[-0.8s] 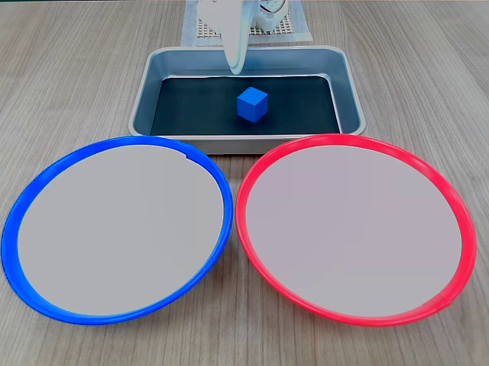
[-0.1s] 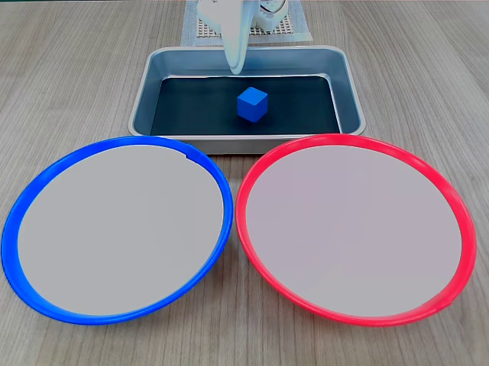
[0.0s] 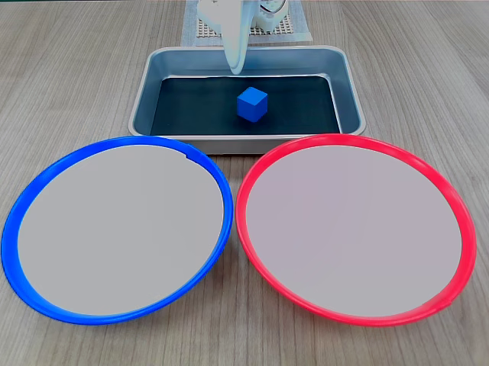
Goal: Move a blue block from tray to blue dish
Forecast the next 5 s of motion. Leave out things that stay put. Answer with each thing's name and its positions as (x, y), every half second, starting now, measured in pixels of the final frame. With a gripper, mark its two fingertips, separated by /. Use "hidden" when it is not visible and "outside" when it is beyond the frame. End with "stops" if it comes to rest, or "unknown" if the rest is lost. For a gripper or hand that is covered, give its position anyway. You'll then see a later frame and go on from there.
blue block: (252, 104) (252, 104) (252, 104) (252, 104) (249, 104) (250, 94) hidden (183, 182) (171, 220) (165, 239) (165, 239)
white robot gripper: (236, 73)/(235, 68) (227, 73)/(225, 67) (209, 36)/(220, 39) (222, 67)/(258, 76) (231, 97)/(268, 106) (234, 96)/(266, 103) outside outside outside (262, 52)/(261, 43) (252, 65)/(251, 57)

